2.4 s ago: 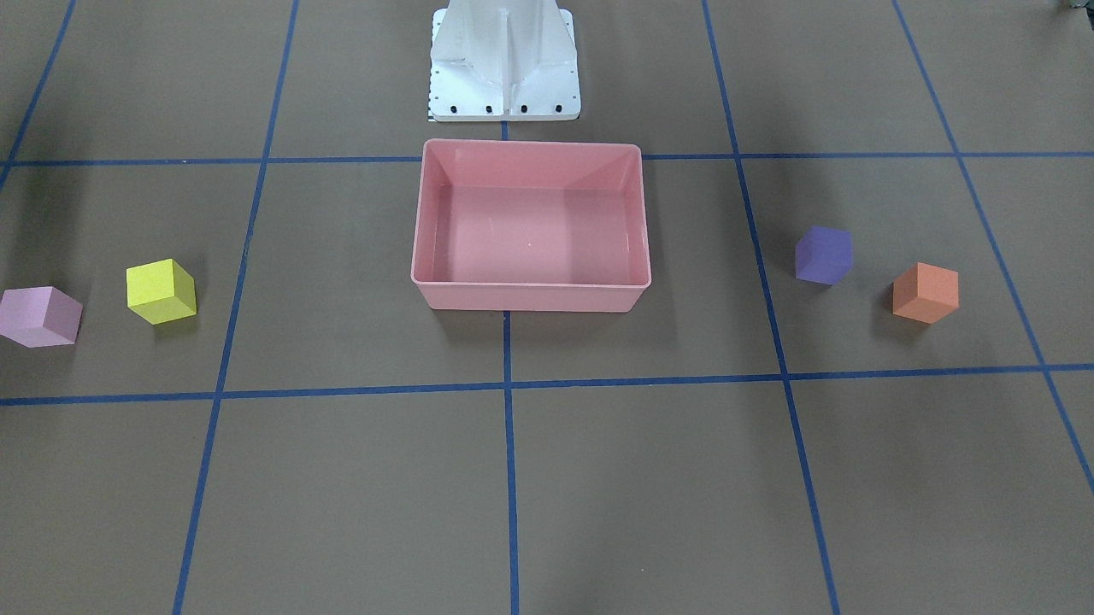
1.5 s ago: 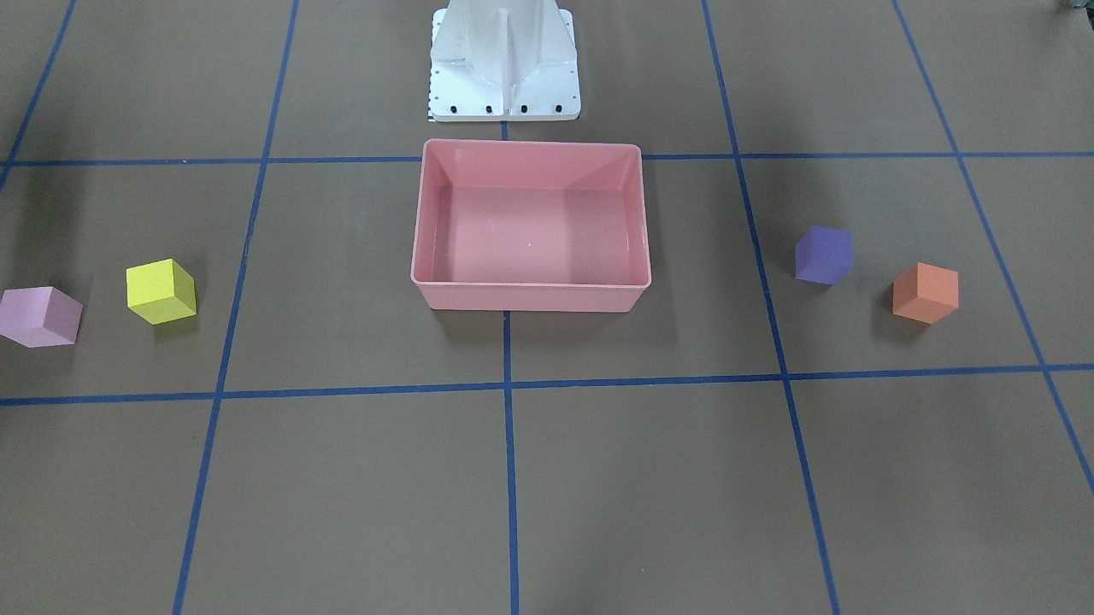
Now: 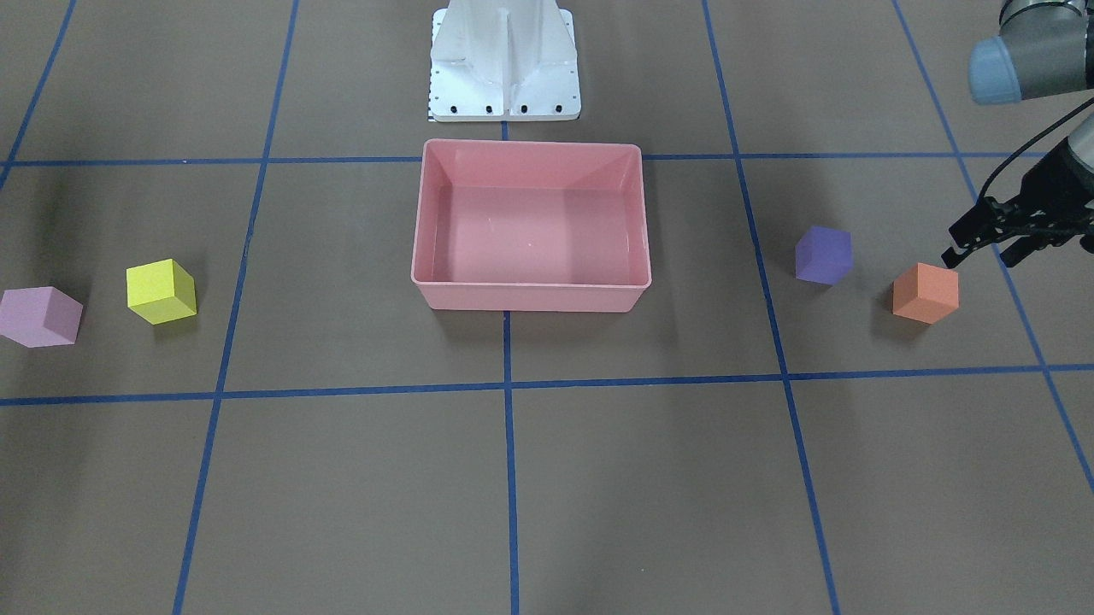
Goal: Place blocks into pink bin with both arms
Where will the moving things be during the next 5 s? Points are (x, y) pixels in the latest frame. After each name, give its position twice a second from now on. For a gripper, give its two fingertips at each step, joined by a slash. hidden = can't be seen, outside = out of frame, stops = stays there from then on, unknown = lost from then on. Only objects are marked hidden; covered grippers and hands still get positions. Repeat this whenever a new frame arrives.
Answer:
orange block: (925, 292) (925, 292) (925, 292) (925, 292) (925, 292) (929, 294) (932, 295) (915, 276) (846, 223) (727, 163) (666, 146)
robot's left gripper: (1007, 263)/(949, 263) (992, 279)/(930, 276) (984, 297)/(923, 290) (971, 301)/(910, 287) (973, 301)/(913, 285) (972, 302)/(913, 286) (965, 300)/(916, 289) (937, 281)/(901, 271) (885, 224)/(841, 219) (748, 160)/(703, 160) (616, 125)/(572, 127)
robot's right gripper: outside outside (54, 260)/outside (81, 256)/(14, 266) (87, 256)/(19, 266) (121, 257)/(54, 267) (140, 257)/(73, 267) (135, 261)/(68, 270) (156, 280)/(85, 285) (183, 270)/(113, 279) (165, 266)/(96, 280)

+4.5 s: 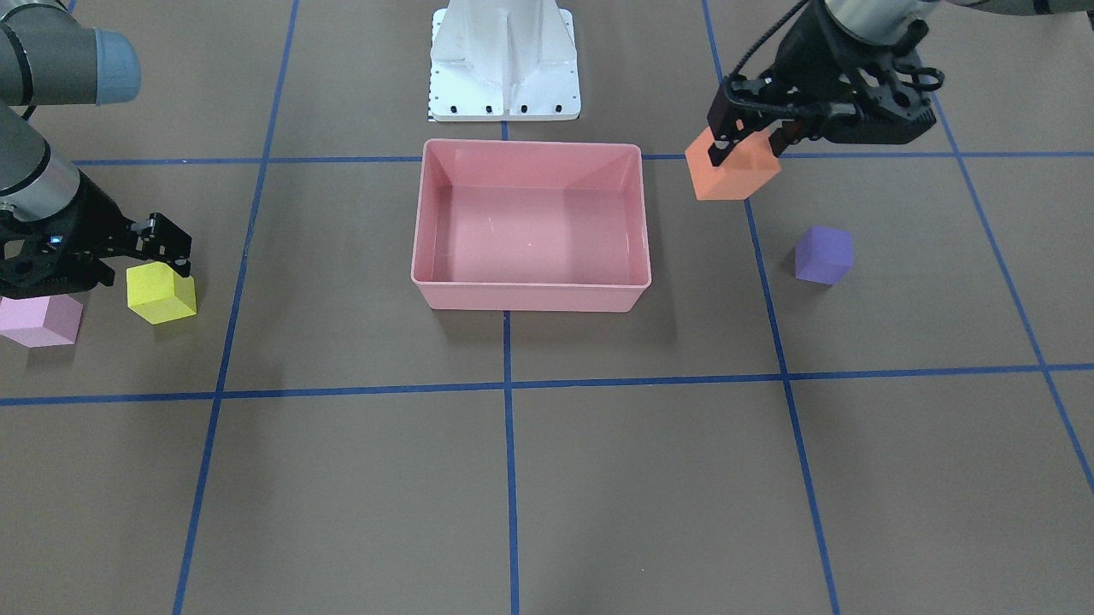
orange block: (732, 164) (670, 148) (609, 131) (565, 120) (545, 136) (520, 157) (499, 180) (480, 204) (462, 228) stops
yellow block: (161, 290) (161, 290) (161, 290) (161, 290) (161, 291) (161, 292) (150, 282) (133, 265) (115, 248) (230, 211) (363, 172)
robot's left gripper: (759, 164)/(715, 164) (621, 126)/(577, 128) (593, 121)/(551, 123) (590, 121)/(548, 123) (569, 127)/(527, 130) (537, 154)/(497, 157) (538, 163)/(479, 168) (548, 159)/(484, 161) (644, 155)/(579, 151) (754, 171)/(690, 165) (825, 181)/(763, 171)
robot's right gripper: (185, 272)/(114, 280) (165, 266)/(95, 280) (173, 274)/(105, 289) (184, 282)/(118, 296) (185, 283)/(120, 297) (185, 283)/(119, 297) (178, 287)/(138, 296) (151, 275)/(110, 286) (127, 249)/(81, 258) (256, 189)/(208, 194) (397, 160)/(350, 162)

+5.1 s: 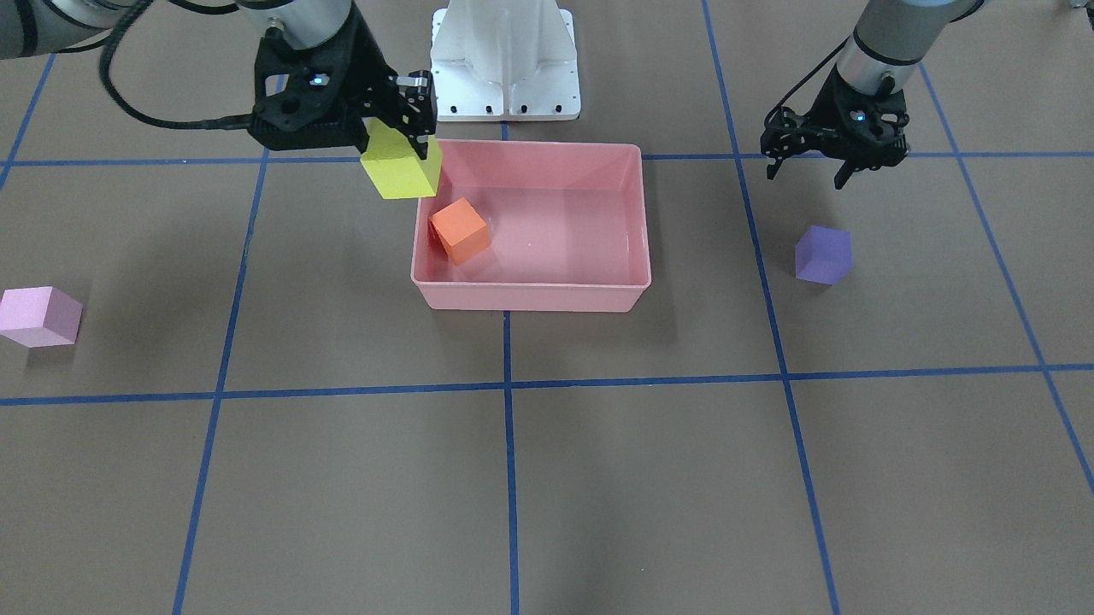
yellow block: (400, 161) (476, 171) (544, 180) (549, 181) (548, 187) (546, 194) (550, 209) (555, 225) (575, 251) stops
purple block: (824, 255) (824, 255) (824, 255) (824, 255) (824, 255) (824, 255) (822, 256) (819, 258) (836, 241) (760, 210) (673, 176)
robot's left gripper: (835, 187)/(773, 178) (855, 204)/(792, 196) (861, 229)/(800, 221) (865, 245)/(805, 239) (863, 260)/(805, 253) (864, 263)/(807, 257) (864, 264)/(807, 259) (841, 267)/(804, 266) (857, 252)/(819, 253) (866, 224)/(821, 228) (733, 173)/(687, 179)
robot's right gripper: (426, 157)/(381, 160) (513, 158)/(470, 160) (563, 174)/(523, 176) (569, 174)/(530, 175) (567, 179)/(529, 180) (563, 188)/(525, 188) (570, 205)/(532, 205) (587, 189)/(531, 192) (598, 167)/(532, 173) (525, 194)/(453, 195) (288, 262)/(203, 270)

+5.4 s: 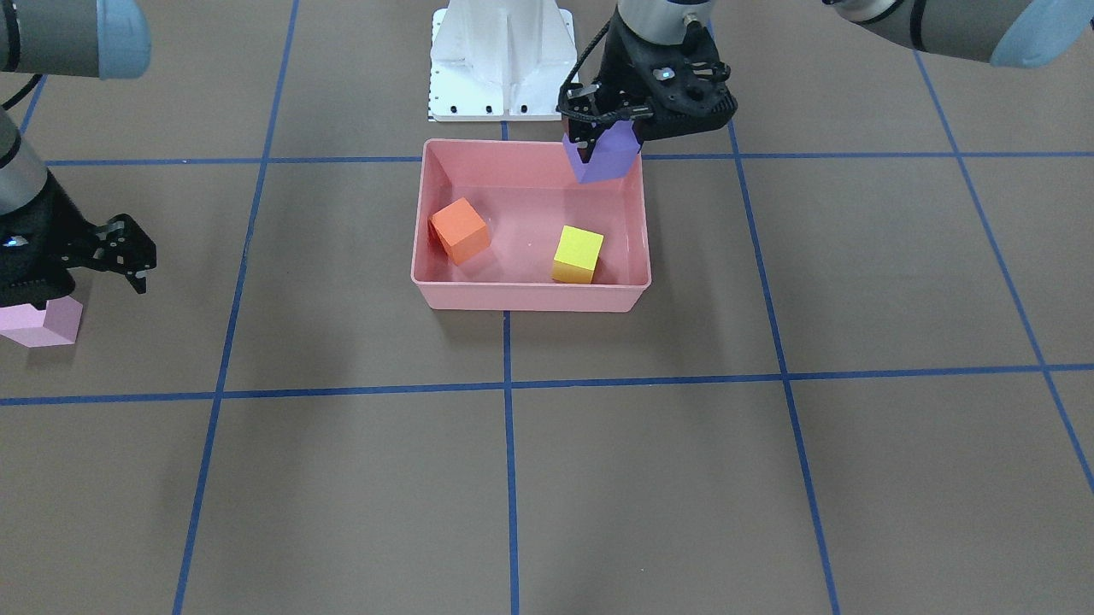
purple block: (602, 149) (585, 147) (569, 145) (556, 143) (556, 143) (556, 143) (551, 164) (543, 198) (537, 227) stops
light pink block: (39, 316) (39, 316) (39, 316) (39, 316) (39, 316) (39, 316) (40, 311) (42, 303) (69, 287) (236, 234) (403, 182)
robot's left gripper: (631, 154)/(587, 161) (595, 153)/(554, 161) (584, 149)/(544, 156) (581, 147)/(541, 153) (581, 147)/(541, 154) (580, 148)/(541, 154) (581, 146)/(537, 153) (583, 141)/(520, 149) (610, 142)/(543, 146) (791, 188)/(716, 187) (965, 207)/(883, 200)
robot's right gripper: (140, 288)/(49, 303) (68, 318)/outside (49, 324)/outside (41, 323)/outside (51, 321)/outside (65, 317)/outside (62, 321)/(12, 327) (67, 315)/(23, 322) (57, 295)/(9, 301) (192, 246)/(141, 249) (428, 188)/(382, 188)

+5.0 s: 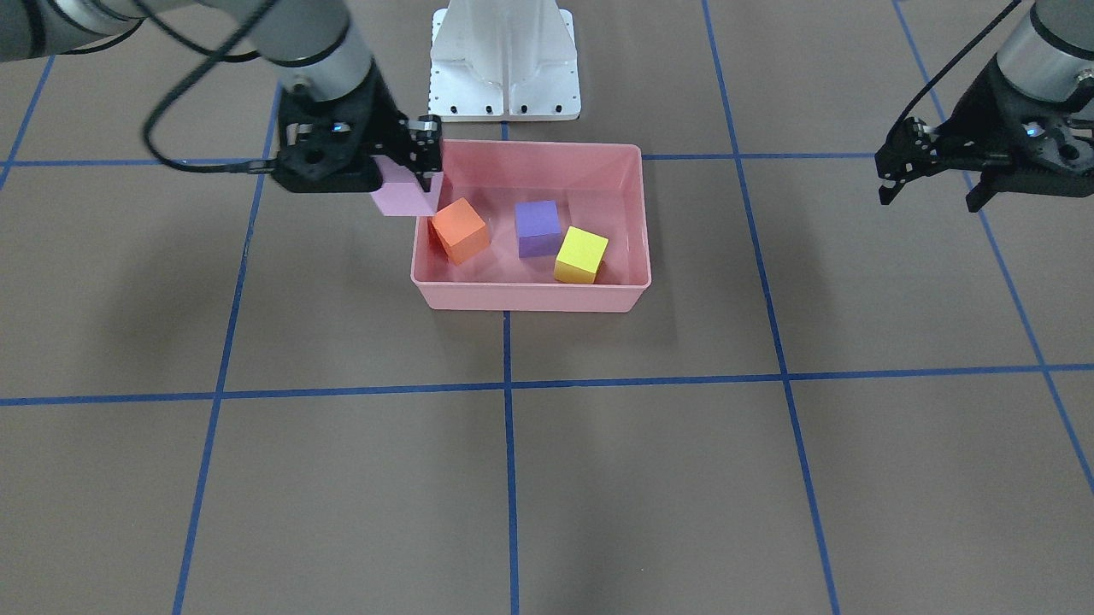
light pink block: (405, 181) (445, 185) (484, 188) (523, 191) stops
robot's left gripper: (965, 207)/(884, 200) (981, 204)/(900, 196) (988, 207)/(907, 200) (993, 210)/(914, 202) (1085, 209)/(1001, 206) outside/(1092, 202) outside outside outside outside outside
robot's right gripper: (430, 187)/(383, 188) (512, 163)/(473, 164) (530, 151)/(486, 152) (533, 152)/(469, 154) (368, 221)/(291, 225) (151, 248)/(65, 249) (16, 272)/outside outside outside stops

